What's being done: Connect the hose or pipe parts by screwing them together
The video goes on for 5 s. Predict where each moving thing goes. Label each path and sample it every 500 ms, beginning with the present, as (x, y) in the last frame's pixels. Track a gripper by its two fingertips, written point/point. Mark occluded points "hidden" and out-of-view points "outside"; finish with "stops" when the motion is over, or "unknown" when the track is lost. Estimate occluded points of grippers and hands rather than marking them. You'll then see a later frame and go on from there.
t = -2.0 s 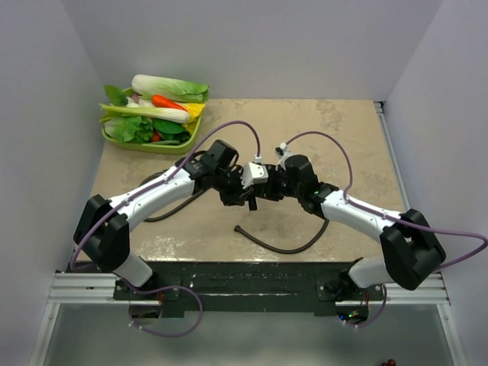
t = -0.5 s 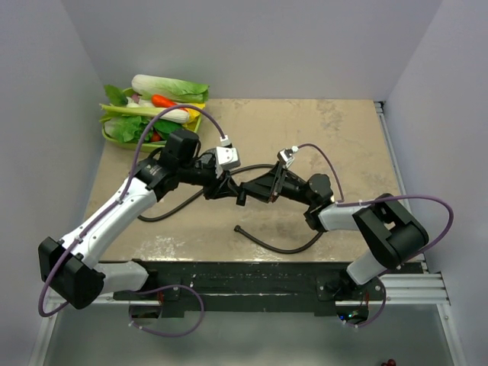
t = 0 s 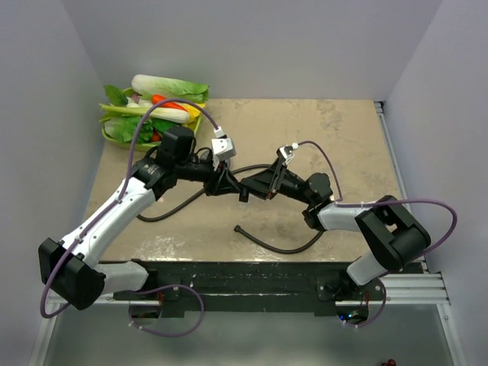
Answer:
black T-shaped pipe fitting: (242, 193) (242, 191) (243, 190) (244, 188) (246, 187) (246, 186) (242, 187) (235, 185) (235, 194) (234, 199) (234, 200)
robot's left gripper: (238, 184)/(240, 189) (238, 183)/(239, 188) (237, 181)/(239, 187) (238, 181)/(240, 186) (238, 181)/(240, 186) (238, 180)/(239, 186) (235, 186)/(236, 192) (232, 189)/(234, 194) (230, 198)/(230, 204) (228, 204)/(229, 210) (228, 204)/(229, 210)
robot's right gripper: (241, 181)/(239, 185) (241, 180)/(240, 183) (241, 179)/(241, 181) (244, 175)/(243, 180) (245, 174)/(243, 179) (245, 175)/(244, 176) (242, 177)/(239, 179) (243, 186)/(242, 179) (247, 179)/(263, 169) (245, 190)/(260, 177) (233, 193)/(245, 182)

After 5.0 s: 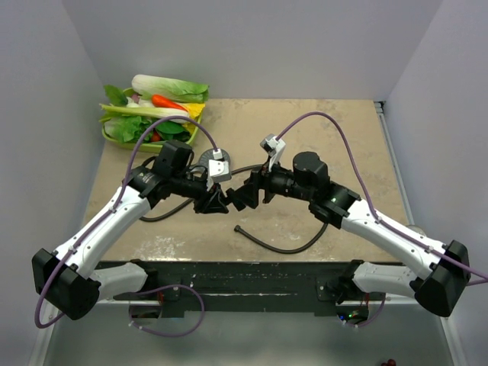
black T-shaped pipe fitting: (234, 200) (234, 198) (237, 198) (258, 197) (305, 192) (309, 195) (312, 197) (310, 197) (297, 210) (281, 220) (271, 211)
dark flexible shower hose: (236, 203) (236, 203) (236, 203) (236, 203) (236, 203) (236, 203) (236, 202) (235, 199) (224, 191) stops
robot's left gripper: (228, 204)/(229, 210) (229, 203)/(229, 209) (228, 203)/(229, 209) (227, 194)/(230, 220) (240, 216)/(238, 239) (249, 230)/(246, 254) (249, 227)/(248, 241) (241, 218)/(241, 219) (200, 197)/(201, 198) (212, 209)/(213, 210) (216, 217)/(217, 218)
robot's right gripper: (232, 194)/(244, 182) (229, 198)/(238, 188) (228, 198)/(230, 194) (255, 195)/(260, 193) (305, 190)/(311, 189) (311, 194)/(317, 194) (309, 195)/(315, 194) (308, 194)/(314, 193) (295, 204)/(300, 203) (276, 224)/(282, 223) (270, 209)/(276, 208)

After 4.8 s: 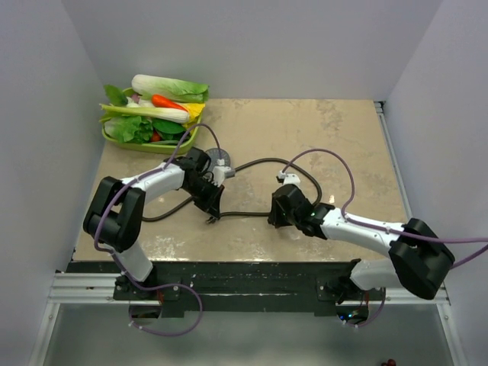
black T-shaped pipe fitting: (273, 220) (264, 197) (253, 184) (258, 182) (268, 183) (268, 193) (255, 183) (247, 182) (243, 182) stops
dark flexible shower hose: (229, 192) (222, 189) (210, 188) (208, 187) (210, 187) (210, 187) (209, 187) (207, 186) stops
robot's left gripper: (218, 217)/(218, 217) (207, 215)/(208, 215) (236, 237)/(240, 245) (234, 213)/(233, 235) (245, 230)/(226, 251) (250, 246)/(235, 255) (248, 249)/(242, 253) (253, 249)/(246, 253) (255, 250)/(249, 254) (257, 259)/(250, 262) (258, 262)/(248, 267)
robot's right gripper: (272, 215)/(277, 215) (262, 188)/(268, 187) (250, 181)/(255, 180) (245, 175)/(250, 174) (264, 179)/(269, 179) (267, 191)/(272, 191) (254, 180)/(258, 180) (243, 178)/(248, 178) stops

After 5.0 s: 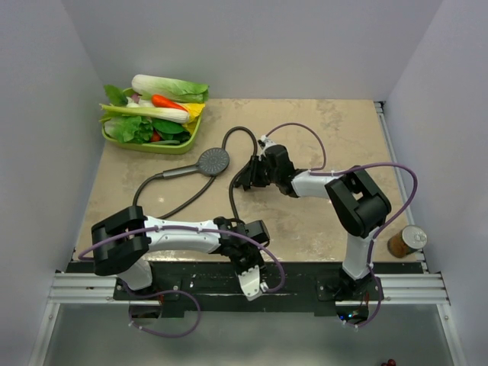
black T-shaped pipe fitting: (242, 183) (242, 188) (245, 203) (239, 194) (237, 190) (236, 189) (236, 188) (235, 187) (244, 187) (257, 187) (248, 183)
dark flexible shower hose: (204, 186) (207, 187) (211, 186) (211, 185) (210, 186) (211, 186) (212, 187) (212, 187) (213, 185) (215, 180) (214, 181)
robot's left gripper: (258, 262)/(248, 267) (250, 264)/(245, 267) (257, 247)/(254, 250) (256, 239)/(253, 243) (256, 243)/(253, 247) (261, 245)/(254, 253) (263, 251)/(255, 259) (262, 255)/(256, 261) (260, 252)/(259, 253) (250, 227)/(250, 228) (251, 227)/(248, 232)
robot's right gripper: (240, 180)/(245, 180) (239, 184)/(243, 184) (242, 203)/(246, 203) (236, 192)/(240, 192) (234, 189)/(238, 188) (234, 188)/(238, 188) (234, 187)/(237, 187) (233, 187)/(237, 187) (240, 185)/(244, 185) (260, 189)/(264, 189) (247, 181)/(251, 181)

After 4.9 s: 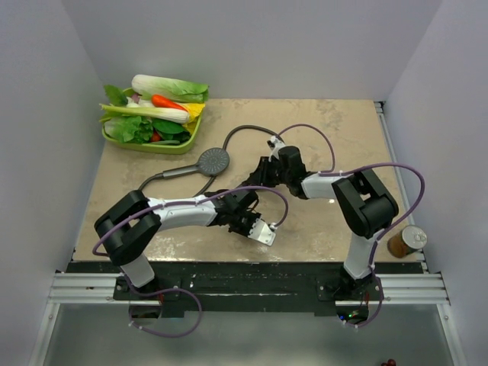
black T-shaped pipe fitting: (249, 183) (248, 183) (248, 184) (271, 189) (270, 188) (261, 185) (258, 182) stops
robot's left gripper: (250, 227)/(249, 230) (254, 228)/(248, 239) (254, 243)/(248, 253) (253, 243)/(248, 251) (254, 241)/(248, 250) (255, 239)/(248, 250) (252, 242)/(244, 253) (254, 243)/(245, 254) stops
robot's right gripper: (249, 181)/(253, 181) (246, 181)/(250, 181) (246, 182)/(250, 182) (273, 180)/(277, 180) (268, 189)/(272, 189) (258, 183)/(262, 183) (254, 179)/(258, 180) stops

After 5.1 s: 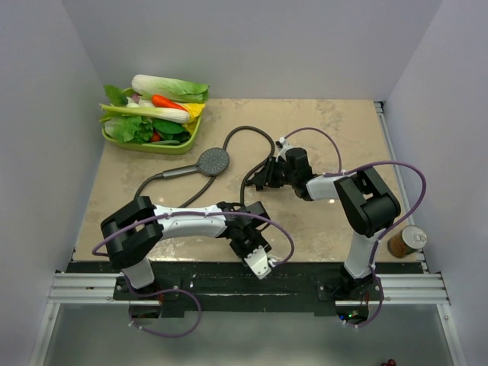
black T-shaped pipe fitting: (255, 182) (255, 182) (257, 185) (267, 191) (264, 195) (257, 195) (250, 203) (246, 206) stops
robot's left gripper: (257, 245)/(246, 253) (256, 246)/(250, 251) (254, 243)/(249, 248) (237, 198)/(237, 204) (239, 200)/(238, 206) (238, 204)/(236, 210) stops
robot's right gripper: (253, 180)/(257, 181) (253, 181)/(257, 181) (254, 183)/(258, 184) (279, 183)/(283, 181) (259, 196)/(263, 191) (254, 195)/(257, 187) (249, 206)/(251, 198) (245, 208)/(246, 200) stops

